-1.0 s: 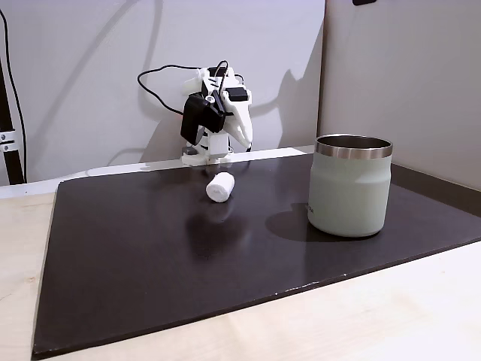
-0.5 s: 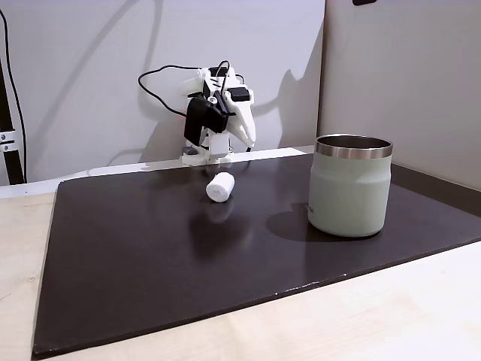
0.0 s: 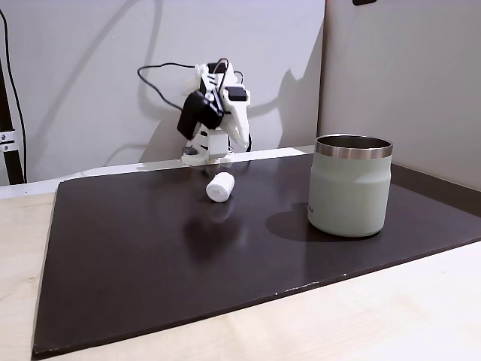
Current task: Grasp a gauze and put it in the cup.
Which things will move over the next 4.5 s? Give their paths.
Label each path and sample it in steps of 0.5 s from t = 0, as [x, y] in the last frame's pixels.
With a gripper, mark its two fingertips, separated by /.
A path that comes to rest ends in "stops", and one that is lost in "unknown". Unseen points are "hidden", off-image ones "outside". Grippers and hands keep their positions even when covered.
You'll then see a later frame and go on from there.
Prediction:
white gauze roll: [220, 187] [220, 187] [220, 187] [220, 187] [214, 186] [207, 185] [228, 122] [279, 84] [311, 86] [338, 94]
white robot gripper: [243, 147]/[247, 145] [228, 94]/[240, 86] [217, 128]/[241, 123] [205, 161]/[242, 160] [201, 176]/[233, 175] [198, 186]/[222, 185] [219, 129]/[241, 134] [271, 93]/[293, 100] [303, 94]/[328, 101] [328, 101]/[357, 108]

